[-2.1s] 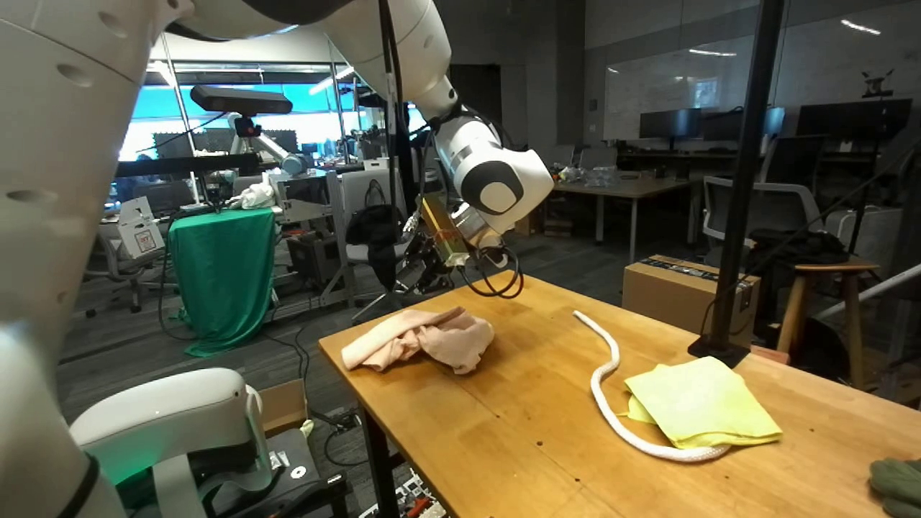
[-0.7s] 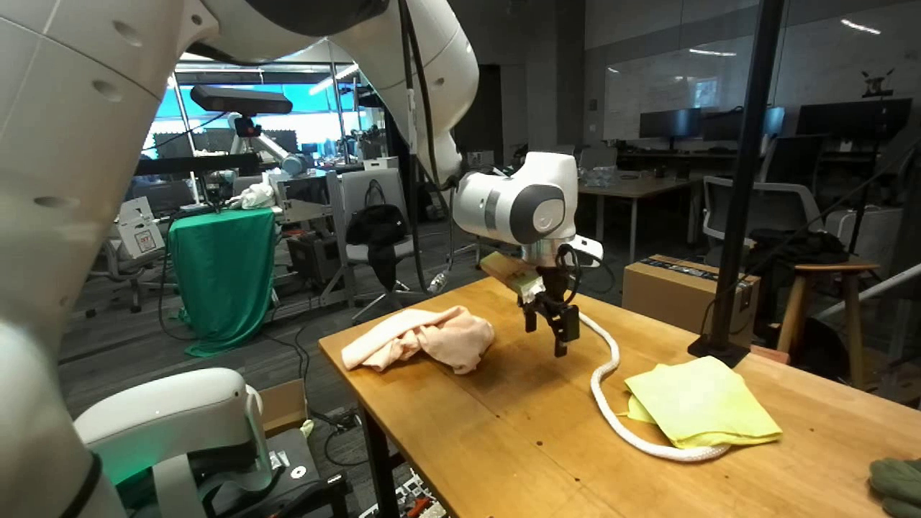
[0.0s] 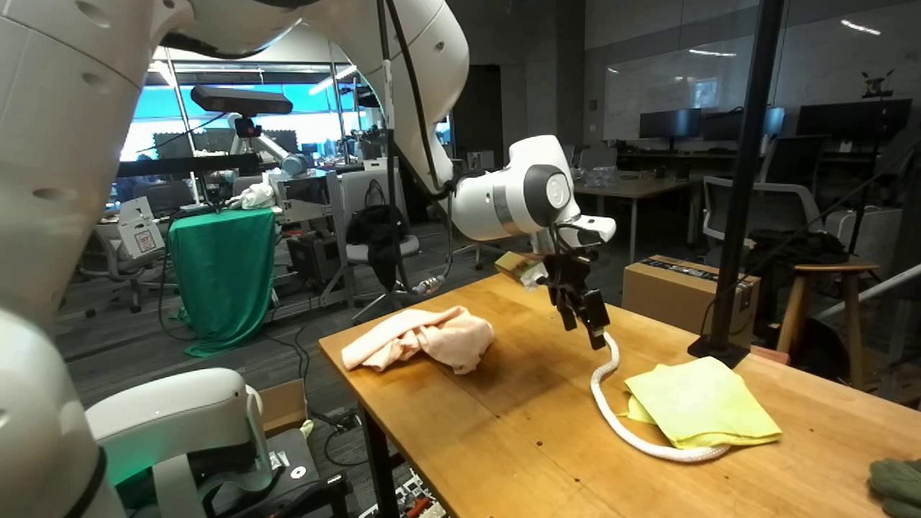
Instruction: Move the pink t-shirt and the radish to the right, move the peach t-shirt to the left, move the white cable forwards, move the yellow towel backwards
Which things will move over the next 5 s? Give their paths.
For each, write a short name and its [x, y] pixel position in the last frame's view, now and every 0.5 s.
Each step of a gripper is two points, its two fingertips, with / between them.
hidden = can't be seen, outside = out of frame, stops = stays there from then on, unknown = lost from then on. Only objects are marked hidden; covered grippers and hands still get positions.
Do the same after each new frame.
gripper: [599, 345]/[572, 329] [609, 360]/[585, 342] [602, 377]/[577, 357] [606, 377]/[569, 359] [620, 385]/[570, 368] [612, 386]/[556, 374] [609, 389]/[551, 378] [609, 394]/[551, 382] [617, 400]/[559, 387] [621, 405]/[562, 391] [613, 410]/[568, 398]

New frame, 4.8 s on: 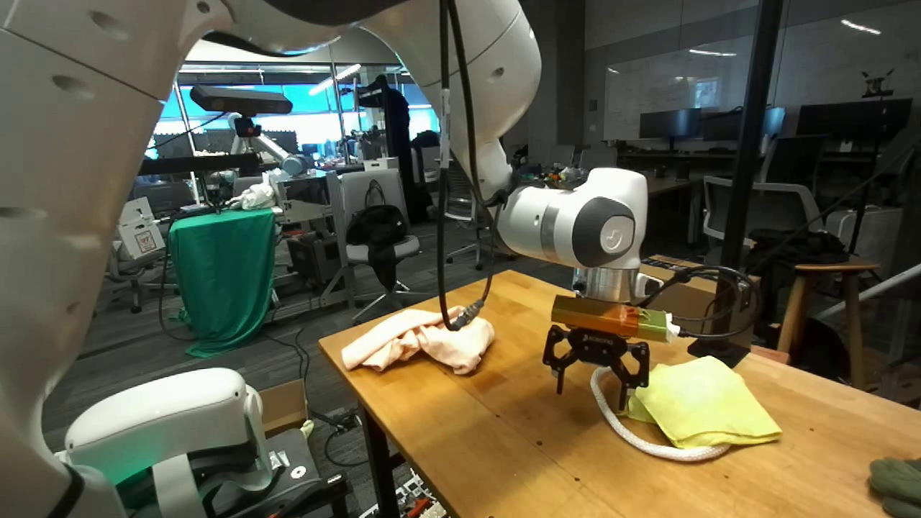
white cable: [610, 409] [601, 407] [594, 407] [588, 407] [582, 407] [573, 407] [552, 405] [525, 405] [504, 408] [491, 409] [480, 412]
gripper: [620, 407]/[563, 393] [604, 411]/[577, 404] [591, 411]/[584, 409] [579, 414]/[572, 411] [575, 415]/[568, 412] [569, 415]/[563, 411] [548, 407]/[542, 403] [515, 401]/[509, 397] [492, 404]/[487, 400] [482, 401]/[477, 398] [468, 403]/[463, 400]

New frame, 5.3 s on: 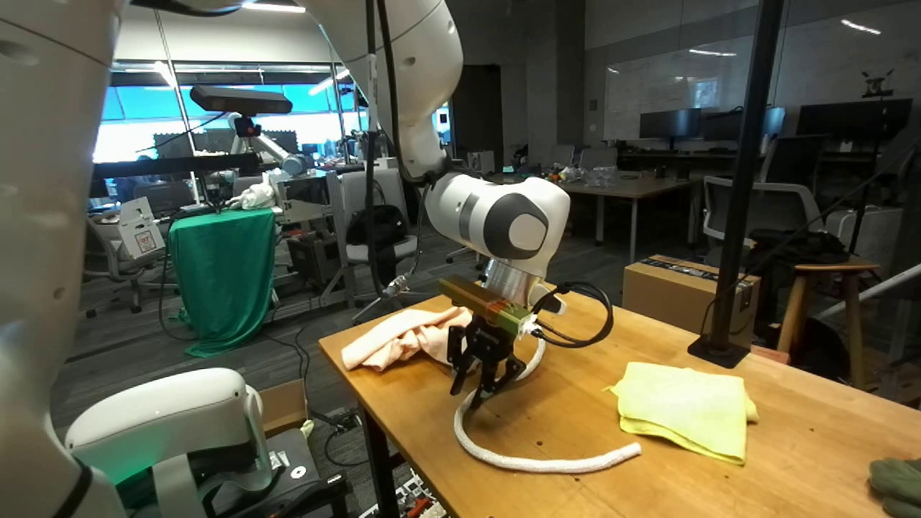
yellow towel: [685, 407] [685, 407] [685, 407] [685, 407] [685, 407] [687, 409] [687, 408] [678, 399] [669, 391] [652, 375] [641, 363]
gripper: [474, 407]/[456, 395] [509, 403]/[468, 377] [580, 382]/[534, 364] [642, 374]/[595, 361] [668, 379]/[624, 366] [681, 402]/[640, 381] [680, 414]/[642, 385] [654, 405]/[634, 387] [640, 394]/[635, 389] [624, 373]/[619, 369] [616, 357]/[611, 353]

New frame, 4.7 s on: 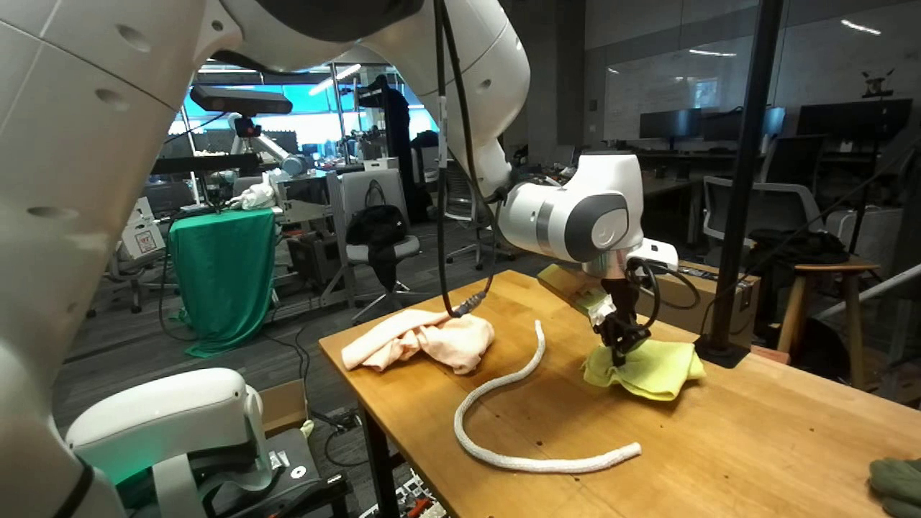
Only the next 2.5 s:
gripper: [619, 364]/[614, 360] [615, 354]/[610, 350] [625, 361]/[604, 346] [630, 375]/[594, 348] [604, 382]/[563, 353] [575, 364]/[523, 332]

